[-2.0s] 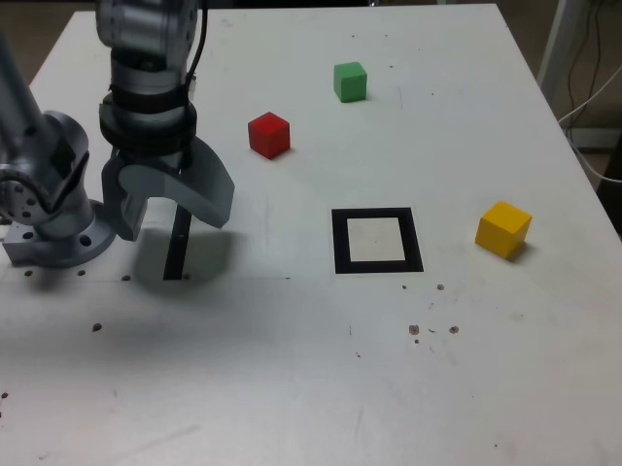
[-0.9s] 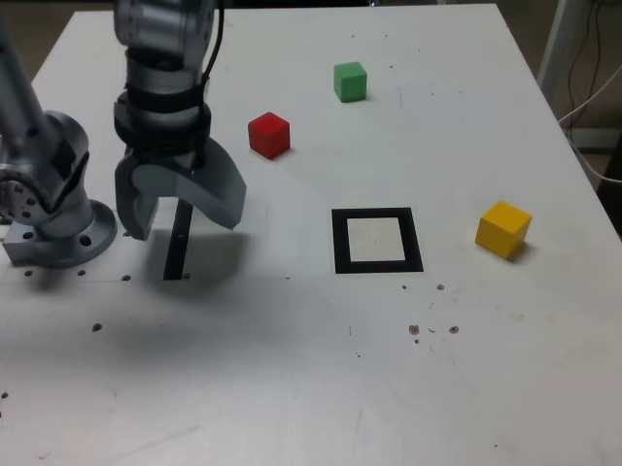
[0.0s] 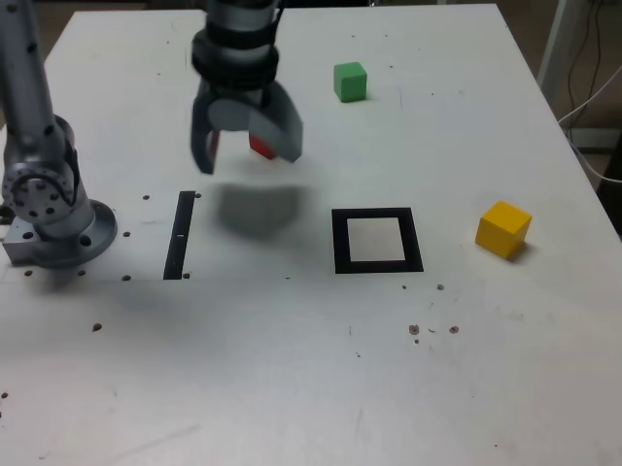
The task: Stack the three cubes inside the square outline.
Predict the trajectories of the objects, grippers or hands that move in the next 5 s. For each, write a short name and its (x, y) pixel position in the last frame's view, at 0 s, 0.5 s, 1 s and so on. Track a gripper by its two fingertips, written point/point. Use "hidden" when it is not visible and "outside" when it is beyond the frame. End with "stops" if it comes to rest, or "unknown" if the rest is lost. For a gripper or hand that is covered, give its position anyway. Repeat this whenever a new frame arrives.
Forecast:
red cube: (269, 136) (269, 136) (269, 136) (269, 136) (269, 136) (269, 136) (269, 136) (266, 136) (274, 135) (286, 138) (321, 162)
gripper: (291, 178)/(212, 162) (307, 137)/(235, 123) (301, 135)/(232, 109) (304, 143)/(244, 107) (311, 144)/(252, 110) (308, 158)/(255, 128) (277, 147)/(257, 136) (277, 145)/(258, 135) (287, 141)/(268, 131) (301, 143)/(278, 135) (337, 172)/(311, 165)

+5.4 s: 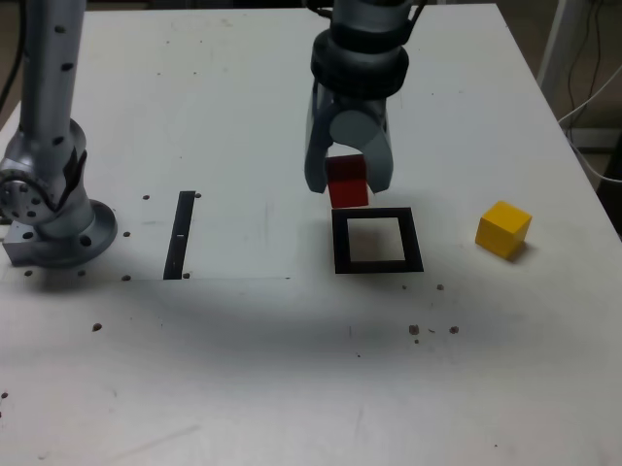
red cube: (347, 181) (368, 207) (370, 230) (376, 232) stops
gripper: (356, 187)/(330, 183) (376, 213)/(350, 208) (377, 234)/(352, 230) (429, 244)/(350, 228) (422, 226)/(341, 212) (428, 204)/(344, 188) (492, 224)/(403, 198) (541, 253)/(451, 217) (537, 262)/(458, 210) (542, 265)/(470, 209) (539, 272)/(477, 224)

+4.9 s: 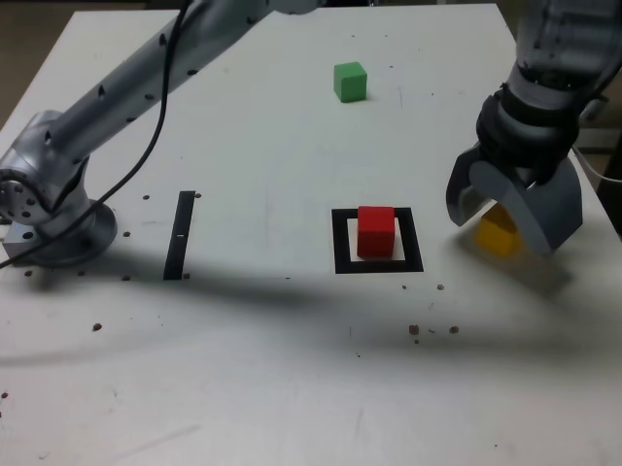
yellow cube: (503, 230) (499, 229) (492, 227) (481, 213) (430, 187) (397, 191) (380, 198) (383, 205) stops
gripper: (545, 269)/(479, 218) (501, 244)/(477, 226) (498, 240)/(478, 225) (492, 230)/(472, 214) (442, 203)/(417, 192) (396, 205)/(371, 197) (383, 210)/(358, 203) (396, 223)/(364, 214) (434, 236)/(352, 210) (424, 179)/(338, 156) (403, 119)/(324, 103)

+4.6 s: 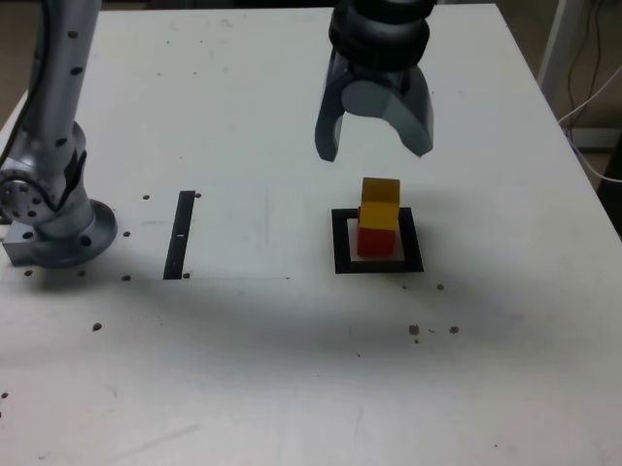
green cube: hidden (350, 83) (350, 83) (350, 83) (350, 83) (350, 83) (351, 83) (350, 78) (352, 65) (352, 84) (358, 112)
gripper: (421, 167)/(335, 146) (402, 109)/(324, 95) (397, 78)/(326, 68) (392, 64)/(327, 58) (389, 90)/(330, 84) (361, 98)/(334, 96) (352, 95)/(337, 94) (353, 91)/(338, 90) (358, 76)/(341, 74) (357, 99)/(337, 95) (356, 135)/(334, 130)

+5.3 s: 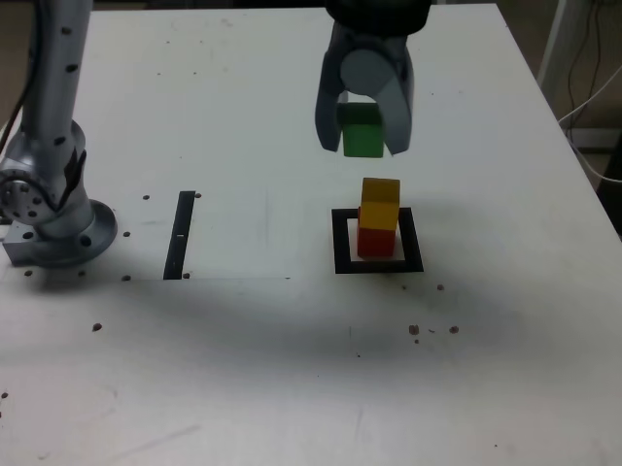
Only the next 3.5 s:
green cube: (362, 129) (377, 154) (382, 170) (379, 175) stops
gripper: (367, 148)/(345, 143) (382, 174)/(359, 168) (386, 189)/(364, 183) (441, 208)/(353, 182) (438, 184)/(346, 162) (380, 143)/(284, 124) (297, 163)/(207, 142) (234, 204)/(148, 181)

